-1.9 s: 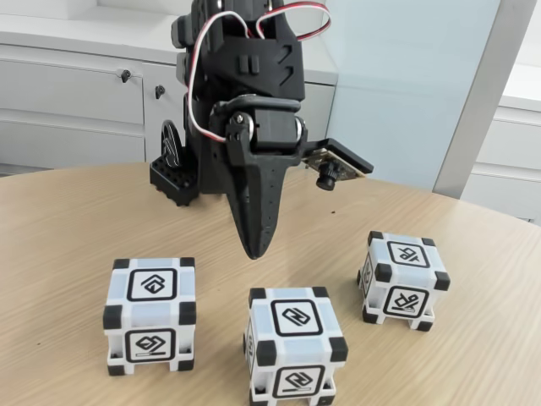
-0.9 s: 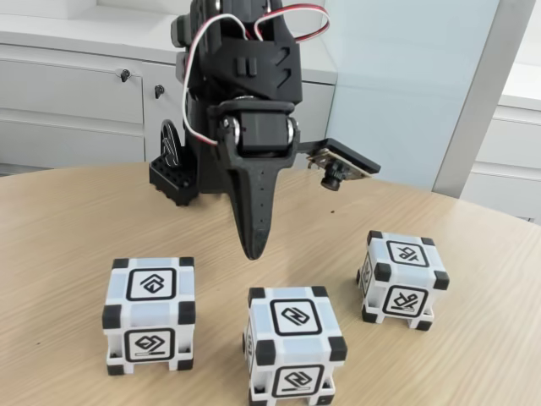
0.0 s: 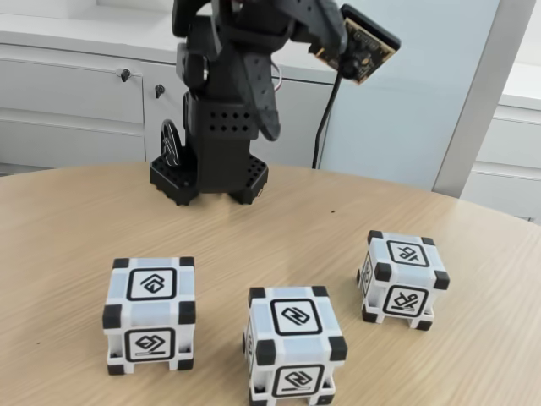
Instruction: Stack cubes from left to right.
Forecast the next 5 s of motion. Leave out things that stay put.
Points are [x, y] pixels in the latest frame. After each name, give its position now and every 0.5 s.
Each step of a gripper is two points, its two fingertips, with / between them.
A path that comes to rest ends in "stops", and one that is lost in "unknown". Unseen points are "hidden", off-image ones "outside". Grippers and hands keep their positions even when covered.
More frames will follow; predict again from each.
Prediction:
white cube with black corners and crossed symbol: [403, 280] [403, 280] [403, 280] [403, 280] [403, 280] [403, 280] [403, 280] [391, 279] [402, 240] [309, 177] [152, 240]
black robot gripper: [273, 140]/[338, 56] [282, 150]/[373, 106] [288, 216]/[432, 228] [355, 222]/[492, 216] [341, 244]/[459, 241] [346, 249]/[465, 247] [351, 272]/[451, 276] [350, 275]/[432, 286] [356, 233]/[448, 245] [266, 164]/[345, 178] [163, 227]/[146, 252]

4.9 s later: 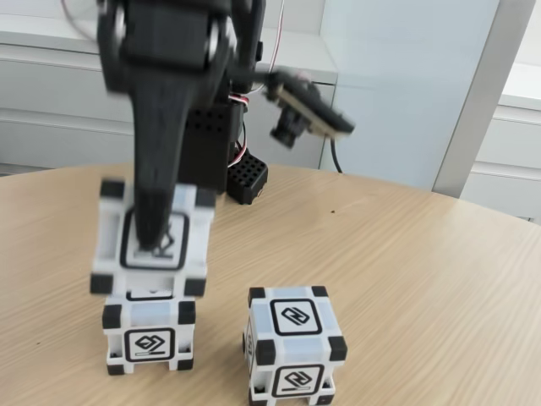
white cube with black corners and crossed symbol: [153, 237] [149, 252] [166, 219] [169, 209] [168, 214] [168, 220] [165, 229] [161, 240] [156, 252] [154, 256] [154, 256]
black robot gripper: [164, 224]/[148, 249] [158, 236]/[139, 266] [172, 211]/[156, 235] [174, 204]/[158, 227] [173, 209]/[157, 234] [173, 216]/[157, 243] [172, 220]/[151, 250] [170, 223]/[140, 257] [167, 226]/[129, 264] [188, 198]/[172, 213] [223, 150]/[252, 123]

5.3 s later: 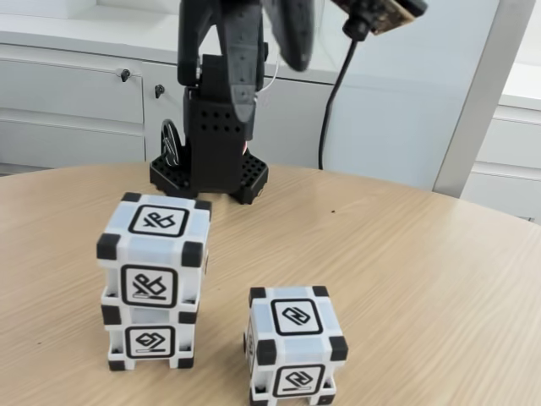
black robot gripper: [244, 121]/[300, 69] [246, 122]/[308, 46] [251, 151]/[269, 135] [312, 162]/[399, 154] [297, 212]/[343, 280] [281, 253]/[302, 354] [268, 268]/[284, 374] [255, 283]/[266, 393] [254, 291]/[273, 402] [278, 286]/[318, 386] [284, 285]/[310, 371]

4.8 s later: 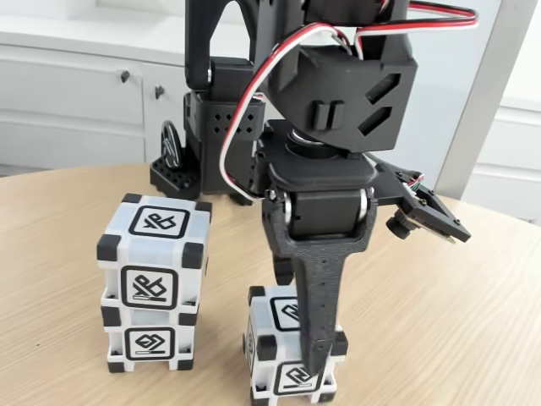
white cube with black corners and link symbol: [295, 344] [291, 333] [295, 299] [310, 230] [326, 160] [274, 92] [218, 89] [189, 131] [170, 160] [167, 167] [168, 166]
black robot gripper: [284, 285]/[314, 376] [283, 285]/[306, 363] [285, 259]/[308, 320] [292, 197]/[327, 230] [300, 136]/[346, 140] [260, 58]/[285, 46] [221, 53]/[220, 43] [204, 103]/[188, 104] [194, 135]/[165, 142] [209, 124]/[184, 127] [248, 89]/[242, 81]

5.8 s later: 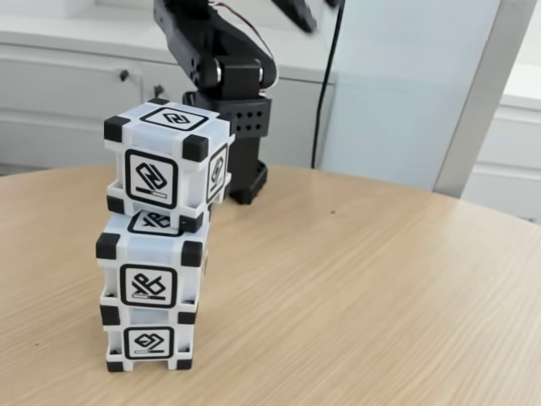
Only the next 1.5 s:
black robot gripper: [311, 32]/[334, 7] [314, 162]/[334, 152] [302, 230]/[313, 229] [302, 242]/[312, 241]

